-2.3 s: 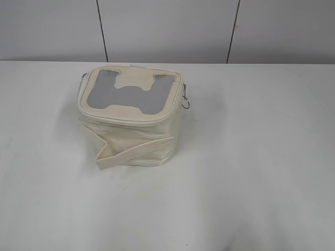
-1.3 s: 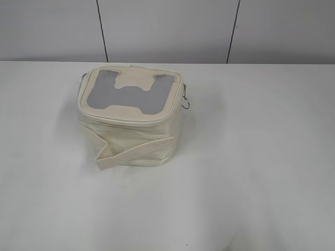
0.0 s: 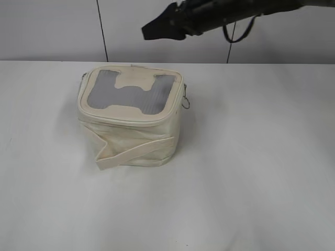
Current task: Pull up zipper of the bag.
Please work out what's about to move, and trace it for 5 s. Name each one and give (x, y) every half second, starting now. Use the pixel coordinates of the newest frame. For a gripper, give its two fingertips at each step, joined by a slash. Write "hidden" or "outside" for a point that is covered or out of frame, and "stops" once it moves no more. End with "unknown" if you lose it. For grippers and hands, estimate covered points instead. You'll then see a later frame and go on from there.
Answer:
left gripper: outside outside outside (38, 32)/(38, 25) (62, 80)/(62, 74) (77, 94)/(78, 88) (83, 93)/(85, 85) (85, 92)/(87, 84) (87, 91)/(89, 83) (88, 87)/(90, 80) (88, 83)/(90, 75)
right gripper: (142, 30)/(144, 38) (129, 47)/(131, 54) (115, 64)/(118, 71) (111, 68)/(115, 75) (111, 68)/(115, 75) (112, 68)/(116, 75) (113, 68)/(117, 75) (115, 67)/(119, 74) stops

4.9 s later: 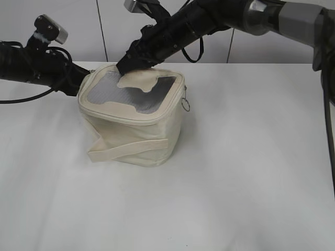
cream zippered bag: (132, 114) (132, 114) (129, 116) (126, 119) stops
left gripper: (89, 83)/(91, 74) (87, 85)/(88, 77) (76, 94)/(77, 89) (67, 112)/(68, 108) (62, 132)/(63, 129) (99, 146)/(100, 142) (83, 149)/(86, 144) (104, 85)/(107, 79) (135, 45)/(138, 39) (153, 73)/(157, 68) (148, 79)/(152, 75)
right gripper: (117, 66)/(120, 73) (117, 66)/(120, 73) (113, 68)/(116, 75) (107, 72)/(110, 78) (106, 72)/(109, 79) (106, 72)/(110, 78) (122, 60)/(126, 67) (170, 69)/(172, 76) (205, 84)/(206, 92) (203, 99)/(204, 107) (196, 103)/(198, 110)

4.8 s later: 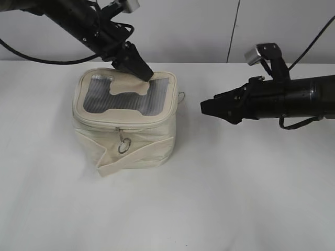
left gripper: (148, 79)/(152, 75) (148, 79)/(152, 75) (148, 79)/(152, 75) (147, 78)/(151, 74) (147, 79)/(152, 75) (148, 79)/(153, 75) (148, 77)/(152, 72) (148, 74)/(152, 69) (129, 41)/(136, 35) (86, 40)/(93, 33) outside
right gripper: (201, 104)/(202, 111) (187, 100)/(188, 107) (177, 108)/(175, 116) (175, 105)/(173, 113) (177, 107)/(175, 115) (177, 111)/(176, 117) (149, 131)/(149, 138) (120, 151)/(122, 159) (168, 158)/(173, 166) (224, 131)/(229, 141) outside

